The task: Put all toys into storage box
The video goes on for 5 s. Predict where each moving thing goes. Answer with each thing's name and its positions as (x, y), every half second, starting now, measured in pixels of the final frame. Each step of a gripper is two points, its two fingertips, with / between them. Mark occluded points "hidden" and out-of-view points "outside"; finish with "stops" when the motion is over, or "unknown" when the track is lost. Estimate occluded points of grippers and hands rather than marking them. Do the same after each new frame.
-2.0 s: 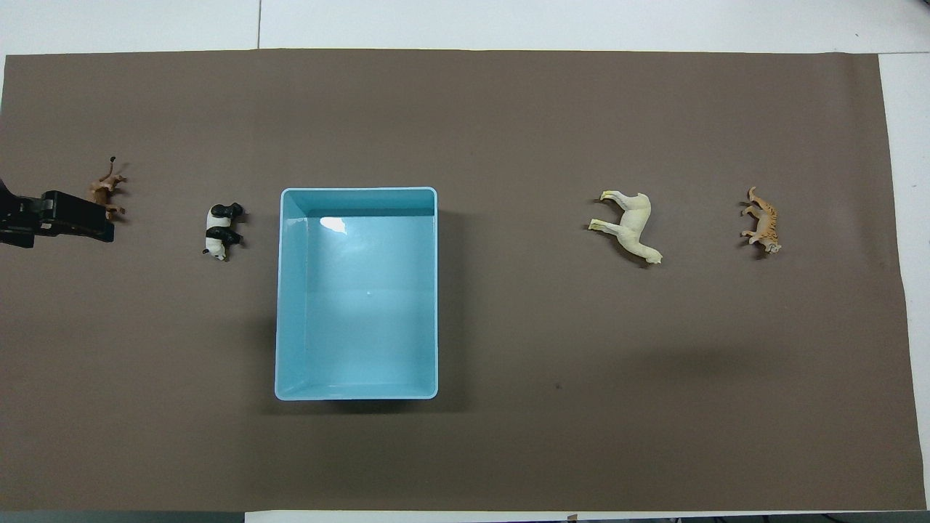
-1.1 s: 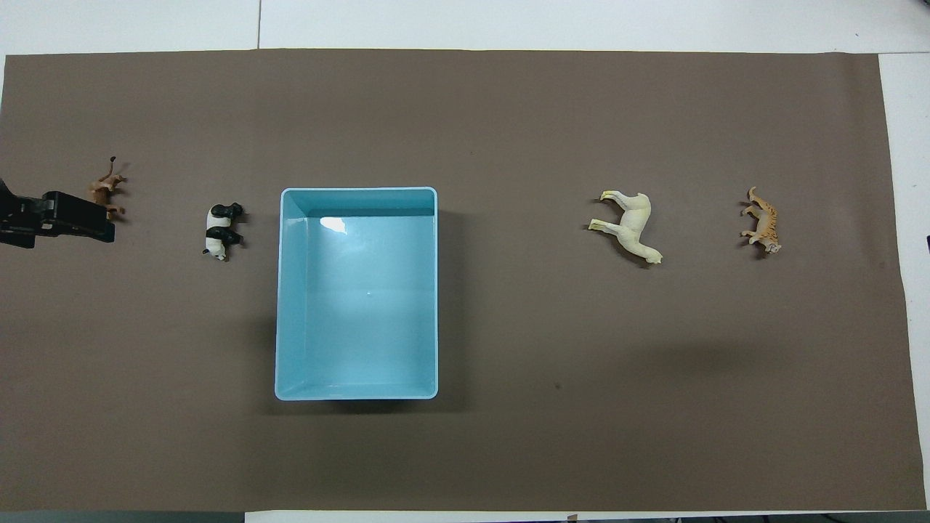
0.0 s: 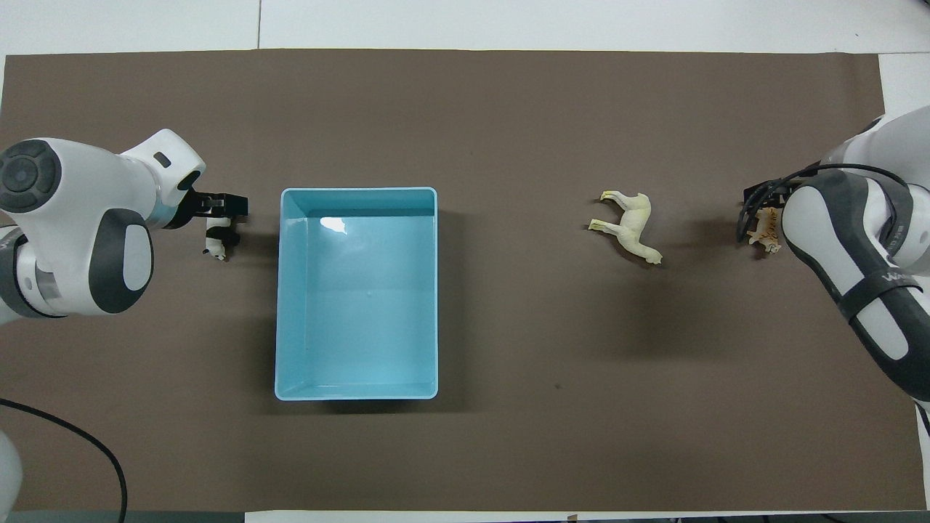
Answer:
toy panda: (221, 231) (221, 231) (221, 231) (217, 229) (234, 222) (297, 227) (366, 267) (384, 278) hidden (398, 275) hidden
orange toy tiger: (763, 222) (763, 222) (760, 221) (764, 218) (800, 209) (840, 205) (816, 207) (579, 259) hidden hidden (325, 320)
robot's left gripper: (238, 206)/(185, 207) (244, 210)/(193, 210) (248, 223)/(199, 223) (237, 226)/(212, 225) (217, 204)/(193, 205) (329, 222)/(302, 228) (304, 213)/(243, 227) (120, 197)/(59, 192) (94, 206)/(38, 198) (105, 212)/(53, 201) (122, 218)/(72, 208)
robot's right gripper: (802, 207)/(749, 205) (785, 219)/(735, 217) (770, 219)/(740, 218) (770, 218)/(740, 217) (805, 203)/(771, 203) (882, 205)/(841, 204) (868, 205)/(826, 205) (599, 235)/(554, 227) (395, 287)/(355, 279) (382, 281)/(332, 271) (455, 252)/(396, 232)

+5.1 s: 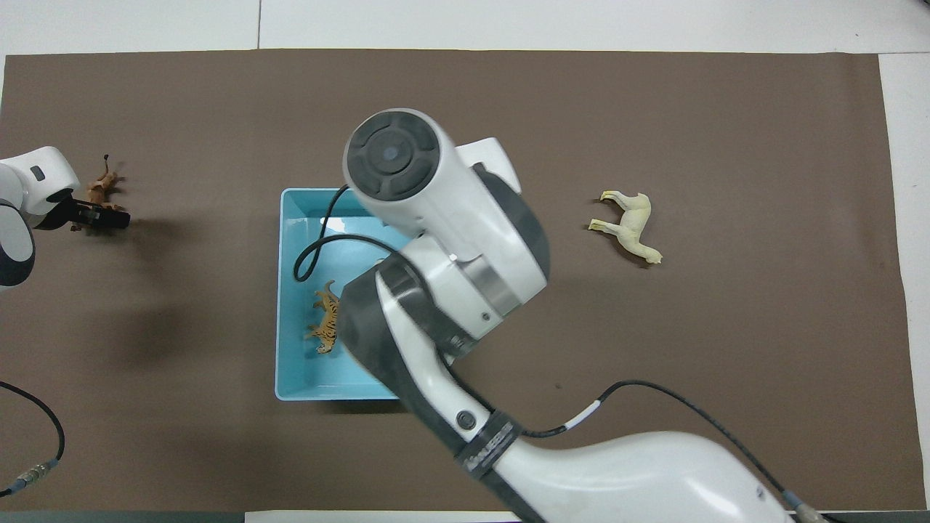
brown toy lion: (97, 200) (98, 200) (100, 200) (107, 196) (137, 158) (309, 230) (328, 263) (325, 266) hidden (324, 269) (324, 269)
cream toy horse: (629, 225) hidden (629, 225) (629, 225) (628, 228) (652, 203) (622, 206) hidden hidden (369, 288) (369, 288)
robot's left gripper: (121, 218)/(71, 208) (125, 216)/(75, 206) (120, 211)/(91, 205) (121, 210)/(97, 206) (156, 171)/(128, 172) (332, 215)/(299, 223) (338, 224)/(274, 239) (140, 201)/(66, 209) (87, 232)/(10, 236) (98, 233)/(21, 235) (108, 243)/(34, 245)
robot's right gripper: (479, 239)/(421, 217) (642, 179)/(588, 158) (657, 218)/(606, 206) (656, 225)/(607, 214) (639, 225)/(616, 221) (664, 203)/(638, 198) (640, 200)/(610, 197) (460, 240)/(428, 233) (364, 277)/(332, 272) (413, 256)/(348, 234) (653, 130)/(587, 95)

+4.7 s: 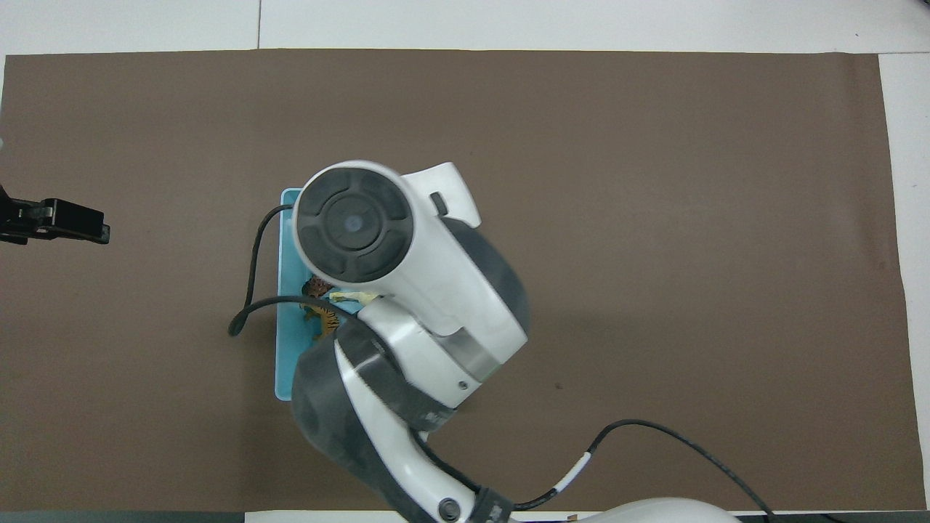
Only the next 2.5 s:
robot's left gripper: (100, 233)/(23, 234) (109, 244)/(35, 246) stops
robot's right gripper: (475, 211)/(410, 180) (730, 121)/(661, 98) (872, 147)/(799, 144) outside/(887, 199) outside/(916, 256) outside/(925, 258)

